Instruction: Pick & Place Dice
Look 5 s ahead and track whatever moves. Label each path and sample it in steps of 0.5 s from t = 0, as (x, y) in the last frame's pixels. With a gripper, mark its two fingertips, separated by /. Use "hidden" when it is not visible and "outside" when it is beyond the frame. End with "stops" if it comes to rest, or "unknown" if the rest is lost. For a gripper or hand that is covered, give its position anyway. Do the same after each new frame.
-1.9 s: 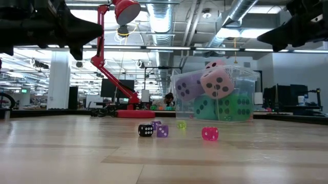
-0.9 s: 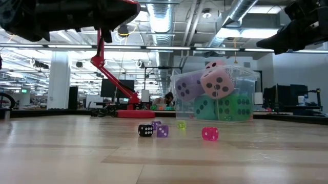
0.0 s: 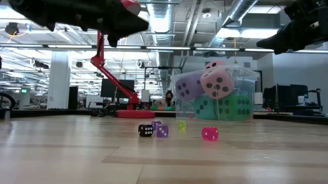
left gripper: (148, 25)/(148, 26) (153, 24)/(153, 26) (154, 23)/(153, 27) (154, 22)/(152, 28) (155, 22)/(151, 34) (166, 40)/(161, 50) (179, 62)/(174, 69) (189, 83)/(185, 88) (189, 102)/(185, 103) (191, 119)/(186, 117) (192, 126)/(187, 123)

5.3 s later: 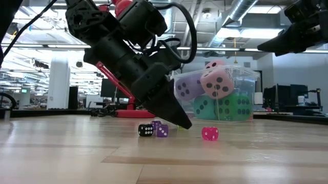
small yellow-green die: (181, 125) (181, 125) (181, 125) (181, 125) hidden hidden hidden hidden (212, 119) stops
left gripper: (190, 126)/(185, 123) (188, 126)/(183, 123) (187, 126)/(183, 123) (186, 126)/(183, 124) (186, 103)/(184, 103) (192, 61)/(190, 62) (199, 55)/(198, 56) (203, 63)/(201, 64) (206, 61)/(202, 62) (193, 49)/(188, 51) (172, 55)/(169, 57)

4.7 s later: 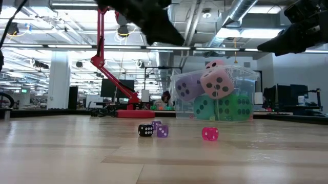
left gripper: (183, 41)/(179, 44) (165, 64)/(162, 66) (146, 86)/(145, 88) (147, 90)/(145, 91) (148, 91)/(145, 93) (151, 109)/(151, 108) (156, 123)/(157, 121) (162, 125)/(160, 123) (163, 126)/(161, 124) (163, 126)/(162, 124) (168, 112)/(166, 111)

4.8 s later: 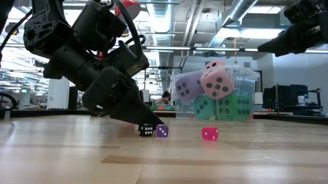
left gripper: (163, 126)/(162, 124) (174, 91)/(172, 91) (184, 56)/(182, 57) (196, 53)/(195, 53) (203, 63)/(201, 63) (204, 62)/(200, 63) (202, 50)/(198, 52) (198, 32)/(195, 35) (184, 41)/(182, 44) (179, 49)/(178, 51) (174, 43)/(178, 55)

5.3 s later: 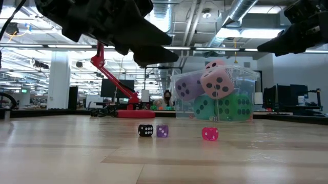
left gripper: (171, 40)/(178, 58) (160, 30)/(175, 55) (146, 61)/(159, 77) (136, 126)/(152, 123) (145, 134)/(156, 128) (153, 133)/(156, 129) (159, 111)/(161, 109) (165, 89)/(166, 89) (171, 67)/(171, 69) (176, 53)/(175, 55) (193, 51)/(191, 52)
right gripper: (257, 48)/(259, 49) (256, 44)/(257, 45) (255, 41)/(257, 42) stops

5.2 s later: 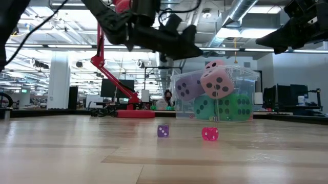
left gripper: (202, 53)/(201, 54) (204, 60)/(203, 61) (207, 52)/(204, 54) (205, 49)/(200, 52) (182, 62)/(178, 64) (158, 75)/(156, 76) (146, 86)/(145, 87) (146, 90)/(144, 91) (149, 90)/(146, 91) (157, 108)/(154, 107) (165, 128)/(166, 124)

